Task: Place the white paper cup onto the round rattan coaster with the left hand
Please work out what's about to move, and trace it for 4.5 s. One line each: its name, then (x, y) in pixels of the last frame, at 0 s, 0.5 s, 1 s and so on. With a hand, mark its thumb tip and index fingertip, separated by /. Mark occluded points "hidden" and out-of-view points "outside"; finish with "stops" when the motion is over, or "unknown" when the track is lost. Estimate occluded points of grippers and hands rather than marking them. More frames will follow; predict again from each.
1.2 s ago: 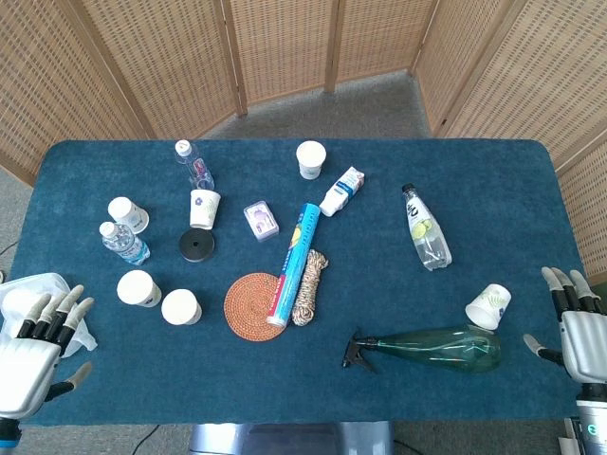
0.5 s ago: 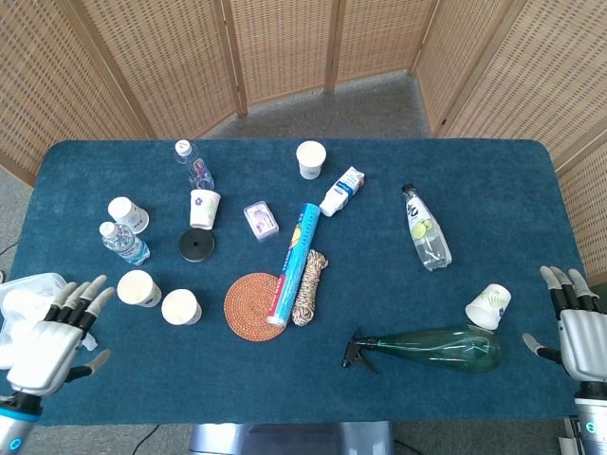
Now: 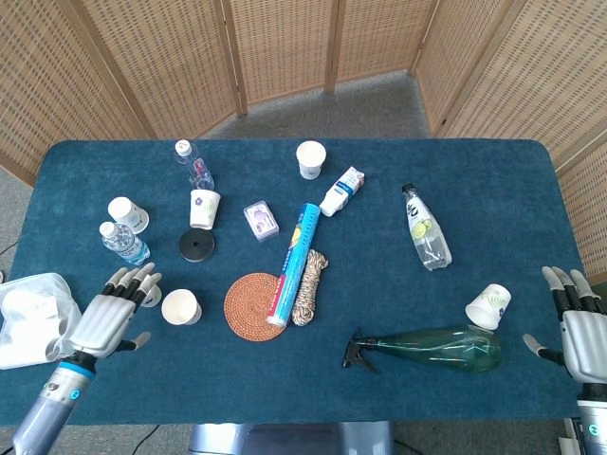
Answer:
white paper cup: (181, 307) (181, 307) (189, 307) (211, 290) (241, 291) (256, 293) stops
left robot hand: (148, 335)/(159, 276) (175, 327)/(190, 270) (189, 318)/(196, 285) (211, 304)/(220, 270) (241, 306)/(252, 271) (256, 308)/(269, 272) (258, 311)/(273, 271) (245, 312)/(263, 263) (199, 322)/(216, 265) (121, 353)/(126, 291)
right robot hand: (525, 337)/(544, 268) (529, 335)/(551, 266) (531, 335)/(555, 266) stops

